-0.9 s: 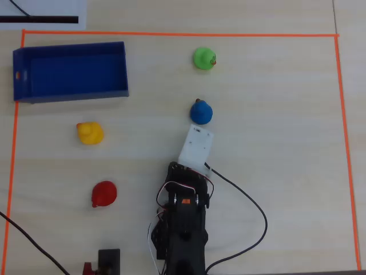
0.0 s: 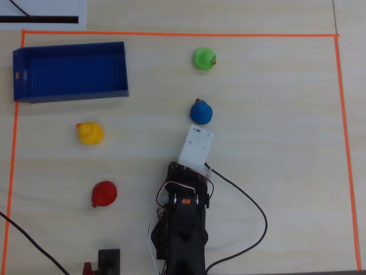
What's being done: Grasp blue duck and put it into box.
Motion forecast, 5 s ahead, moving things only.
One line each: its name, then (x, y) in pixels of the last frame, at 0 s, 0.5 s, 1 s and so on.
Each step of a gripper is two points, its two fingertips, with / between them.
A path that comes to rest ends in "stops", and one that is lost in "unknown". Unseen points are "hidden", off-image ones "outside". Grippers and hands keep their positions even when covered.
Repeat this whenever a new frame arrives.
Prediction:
blue duck: (201, 112) (201, 112) (201, 112) (201, 112) (201, 112) (201, 112) (201, 112) (203, 107) (204, 100) (206, 95) hidden
gripper: (185, 169)/(178, 166) (185, 169)/(178, 166) (185, 169)/(178, 166) (185, 169)/(178, 166) (186, 169)/(179, 166) (199, 144)/(188, 139) (212, 107)/(186, 92) (215, 116)/(190, 102) (211, 117)/(200, 109) (178, 93)/(174, 87) (91, 71)/(86, 67)

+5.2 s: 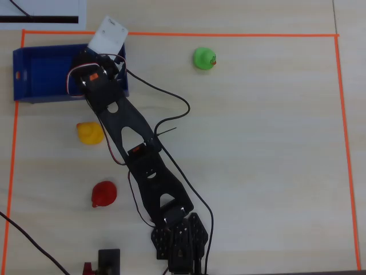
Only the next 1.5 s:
gripper: (90, 67)/(79, 59) (137, 51)/(129, 46) (175, 141)/(175, 141) (183, 169)/(181, 168)

